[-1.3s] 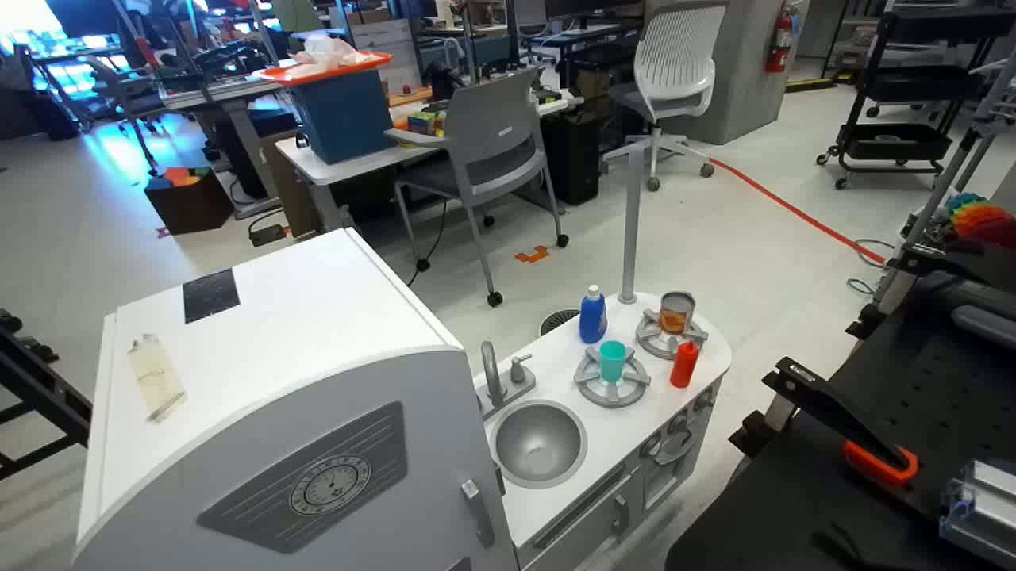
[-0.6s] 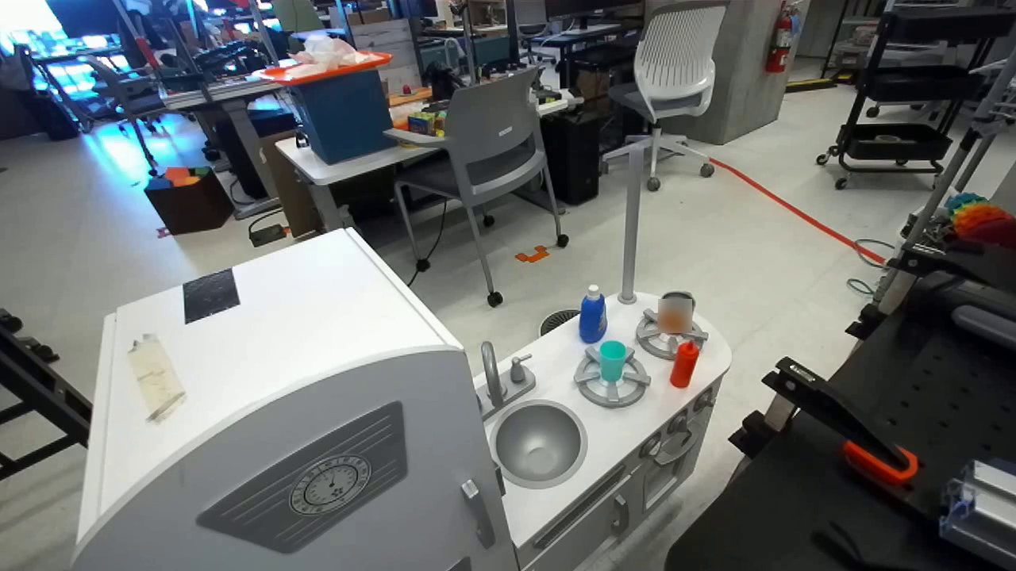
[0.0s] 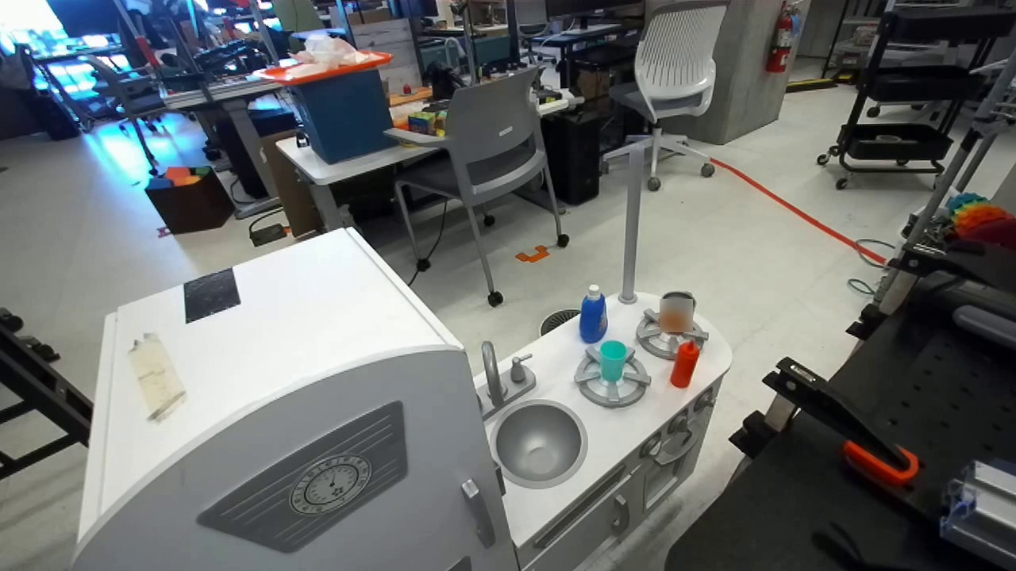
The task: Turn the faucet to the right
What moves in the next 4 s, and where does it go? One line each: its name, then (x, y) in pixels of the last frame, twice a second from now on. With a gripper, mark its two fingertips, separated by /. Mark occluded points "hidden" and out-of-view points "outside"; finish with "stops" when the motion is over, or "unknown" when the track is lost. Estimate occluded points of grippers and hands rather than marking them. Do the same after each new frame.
gray toy faucet: (492, 373) (492, 373) (492, 373) (492, 373) (492, 373) (492, 373) (496, 371) (508, 367) (513, 365)
black two-finger gripper: outside (651, 190)/(754, 165) (551, 296)/(640, 282) (503, 341)/(581, 333) (476, 370)/(544, 365) (482, 382)/(542, 376) (495, 388)/(555, 380) (544, 373)/(602, 365) (594, 344)/(648, 333)

